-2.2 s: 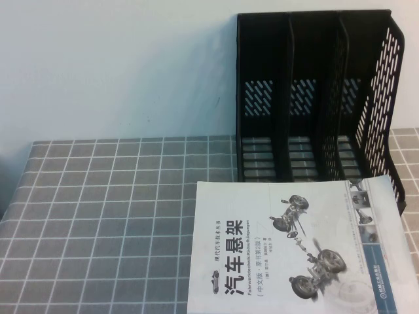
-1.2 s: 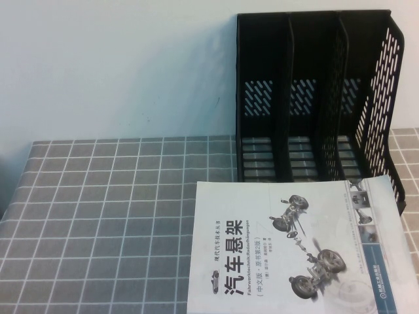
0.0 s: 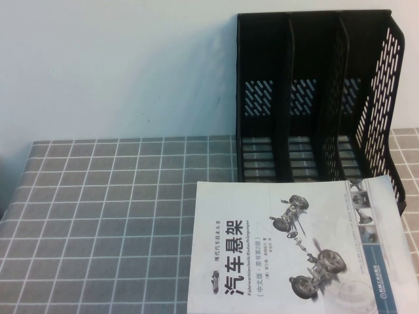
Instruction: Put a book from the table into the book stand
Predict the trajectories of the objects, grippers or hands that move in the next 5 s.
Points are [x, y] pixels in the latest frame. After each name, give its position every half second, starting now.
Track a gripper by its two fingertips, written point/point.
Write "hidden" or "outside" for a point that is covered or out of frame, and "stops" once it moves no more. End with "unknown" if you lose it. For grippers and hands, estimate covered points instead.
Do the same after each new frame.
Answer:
white automotive suspension book: [299, 249] [299, 249] [299, 249] [299, 249] [299, 249] [299, 249] [299, 249] [299, 249] [295, 249] [277, 248] [258, 247]
robot's left gripper: outside outside outside outside outside outside outside [77, 234]/[77, 234] [141, 222]/[145, 217] [158, 241]/[169, 219] [168, 245]/[174, 222]
robot's right gripper: outside outside outside outside outside outside outside outside [404, 236]/[404, 236] [370, 237]/[370, 237] [358, 232]/[358, 232]

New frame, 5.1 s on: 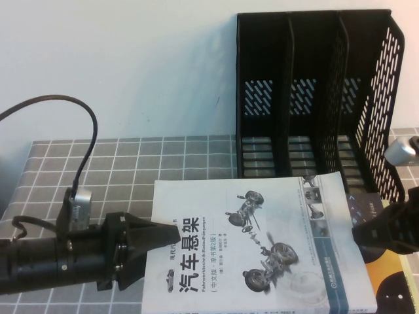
white automotive suspension book: [255, 247] [247, 182] [240, 116] [232, 51] [240, 77] [244, 97] [234, 93] [227, 77] [240, 91] [251, 109] [252, 113]
robot's left gripper: [168, 246]/[175, 223] [172, 233]/[173, 228] [137, 62]/[140, 55] outside [209, 56]/[216, 53] [202, 52]/[211, 49] [198, 39]/[207, 36] [180, 9]/[189, 5] [209, 28]/[218, 25] [248, 69]/[270, 66] [228, 58]/[235, 59]
robot's right gripper: [357, 231]/[357, 231] [370, 215]/[370, 215] outside outside outside outside outside outside outside outside outside

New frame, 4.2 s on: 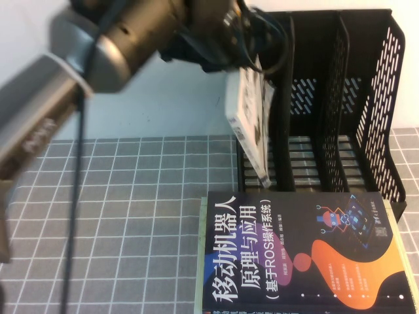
white automotive suspension book: [250, 107] [251, 110] [253, 114] [254, 118] stops
robot's left gripper: [230, 49]/[239, 47] [240, 69]/[277, 67] [189, 8]/[190, 8] [97, 52]/[97, 52] [109, 190]/[110, 190] [117, 264]/[117, 265] [22, 305]/[23, 305] outside outside stops

